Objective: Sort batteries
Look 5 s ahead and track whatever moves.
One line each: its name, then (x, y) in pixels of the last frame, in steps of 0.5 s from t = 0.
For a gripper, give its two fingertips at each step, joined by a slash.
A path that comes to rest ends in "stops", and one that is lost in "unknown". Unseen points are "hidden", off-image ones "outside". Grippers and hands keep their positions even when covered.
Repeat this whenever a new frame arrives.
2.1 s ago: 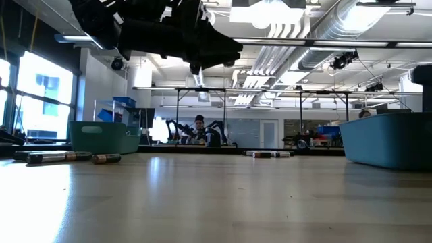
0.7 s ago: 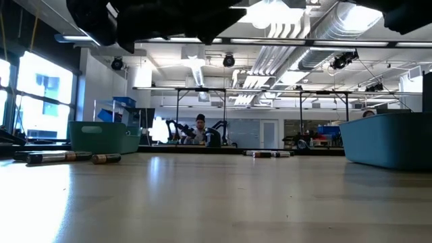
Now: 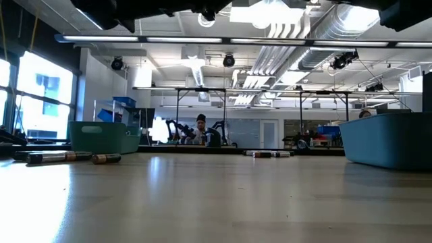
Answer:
copper and black battery: hidden hidden hidden hidden (248, 12) (183, 65) (119, 119) hidden hidden hidden hidden
robot's left gripper: outside outside outside outside (247, 28)/(248, 27) (144, 77)/(145, 77) (105, 124)/(106, 125) (99, 142)/(100, 143) (100, 148)/(101, 150) (102, 130)/(105, 135) (136, 78)/(142, 81)
robot's right gripper: outside outside outside outside outside outside outside outside outside outside (261, 16)/(262, 23)

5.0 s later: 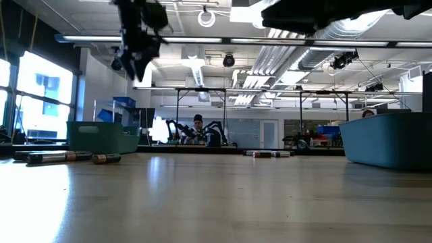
robot's left gripper: (136, 78)/(142, 81) (194, 47)/(200, 44) (203, 24)/(207, 20) (204, 21)/(208, 17) (204, 20)/(208, 16) (204, 20)/(208, 17) (204, 20)/(208, 16) (204, 20)/(208, 16) (204, 21)/(208, 17) (204, 23)/(208, 18) (202, 30)/(206, 25)
robot's right gripper: (261, 16)/(262, 23) (337, 46)/(320, 60) outside outside outside outside outside outside outside outside outside/(375, 162)

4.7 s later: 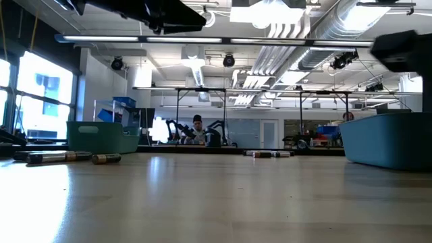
silver and black battery: hidden hidden (357, 170) (341, 118) (375, 80) hidden hidden hidden hidden hidden hidden
robot's left gripper: (203, 28)/(206, 24) (202, 31)/(205, 25) (202, 26)/(204, 19) (201, 27)/(204, 20) (201, 29)/(203, 23) (201, 29)/(203, 23) (201, 28)/(203, 22) (201, 28)/(204, 22) (200, 38)/(205, 32) (210, 54)/(216, 50) (212, 62)/(217, 58)
robot's right gripper: outside (431, 201)/(372, 190) (372, 192)/(367, 191) (332, 106)/(331, 106) (414, 77)/(414, 77) outside (418, 159)/(421, 158) (384, 124)/(389, 123) (292, 75)/(297, 74) (255, 113)/(256, 112) (262, 152)/(262, 150)

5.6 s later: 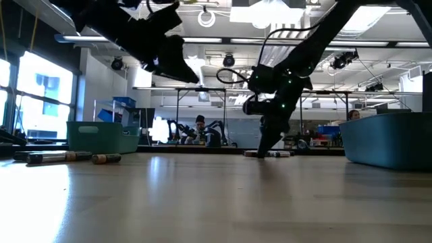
copper and black battery: (255, 155) (190, 90) (166, 10) (164, 7) hidden hidden (139, 78) hidden hidden hidden hidden
robot's left gripper: (191, 81)/(198, 82) (170, 72)/(172, 65) (172, 23)/(167, 10) outside (177, 11)/(176, 6) (189, 15)/(189, 13) (157, 71)/(159, 72) (121, 113)/(123, 113) (112, 144)/(114, 144) (111, 147)/(114, 148) (116, 130)/(122, 131)
robot's right gripper: (259, 159)/(259, 159) (191, 95)/(191, 96) (165, 17)/(165, 18) (164, 17)/(164, 18) (164, 17)/(164, 18) (172, 36)/(172, 45) (187, 96)/(187, 101) (181, 88)/(182, 90) (180, 87)/(181, 89) (180, 87)/(181, 89) (205, 89)/(207, 89)

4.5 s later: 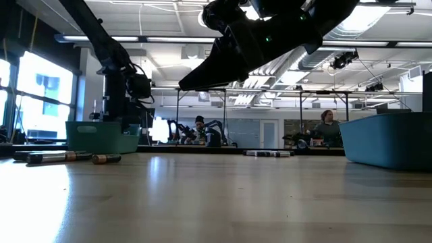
silver and black battery: (282, 155) (282, 155) (282, 155) (282, 155) (282, 155) (282, 155) (283, 155) (264, 119) (309, 35) hidden hidden
robot's left gripper: (111, 147)/(114, 148) (116, 130)/(122, 131) (171, 94)/(176, 93) (206, 85)/(210, 81) (201, 89)/(206, 86) (202, 88)/(207, 83) (203, 83)/(209, 78) (202, 83)/(207, 79) (201, 84)/(207, 80) (203, 80)/(209, 76) (203, 81)/(208, 77)
robot's right gripper: (180, 87)/(181, 89) (205, 89)/(207, 89) (260, 90)/(262, 88) (257, 107)/(261, 107) (283, 150)/(281, 146) (286, 159)/(282, 155) (288, 162)/(288, 161) (265, 121)/(265, 121) (311, 41)/(310, 42) (410, 122)/(411, 121) (408, 155)/(409, 155)

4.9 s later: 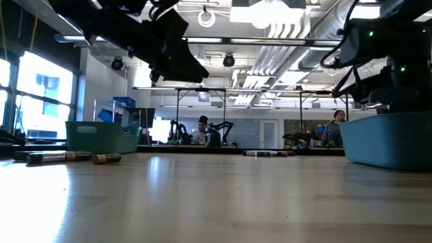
robot's right gripper: (408, 151)/(409, 151) (408, 164)/(410, 164) (395, 142)/(399, 141) (296, 66)/(297, 72) (273, 137)/(272, 134) (271, 155)/(270, 150) (279, 161)/(277, 158) (281, 164)/(281, 164) (276, 126)/(276, 126) (390, 86)/(390, 86) outside

